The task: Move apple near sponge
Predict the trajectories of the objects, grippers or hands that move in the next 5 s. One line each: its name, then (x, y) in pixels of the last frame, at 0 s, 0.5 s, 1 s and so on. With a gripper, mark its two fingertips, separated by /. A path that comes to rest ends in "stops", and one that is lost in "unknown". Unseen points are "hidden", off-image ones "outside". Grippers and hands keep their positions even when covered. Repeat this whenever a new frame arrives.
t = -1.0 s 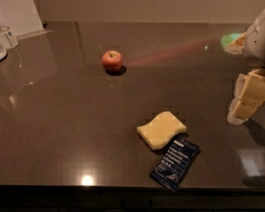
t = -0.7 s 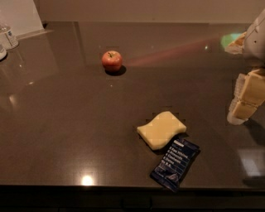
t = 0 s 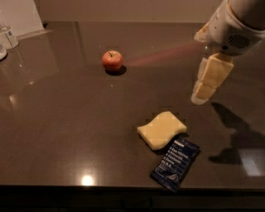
robot gripper: (198, 101)/(196, 38) (172, 89)/(176, 32) (149, 82)/(161, 30) (137, 78)/(151, 32) (126, 74)/(141, 33) (117, 69)/(131, 32) (111, 65)/(124, 31) (108, 63)/(120, 32) (107, 66)/(119, 34) (108, 70)/(118, 40) (108, 69)/(116, 44)

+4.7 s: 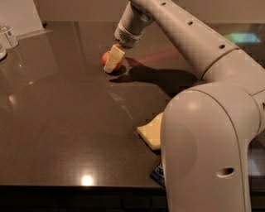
red apple: (112, 61) (111, 59) (110, 58) (117, 54) (124, 49) (133, 49) (146, 56) (154, 69) (162, 81) (168, 91) (167, 93)
robot gripper: (108, 71)/(117, 42) (107, 68)/(115, 45) (107, 65)/(112, 49) (116, 61)/(119, 45) (125, 58)/(125, 40) (136, 58)/(133, 39) (149, 66)/(146, 45) (157, 79)/(154, 57) (165, 91)/(162, 69) (171, 101)/(168, 78) (170, 103)/(167, 81)

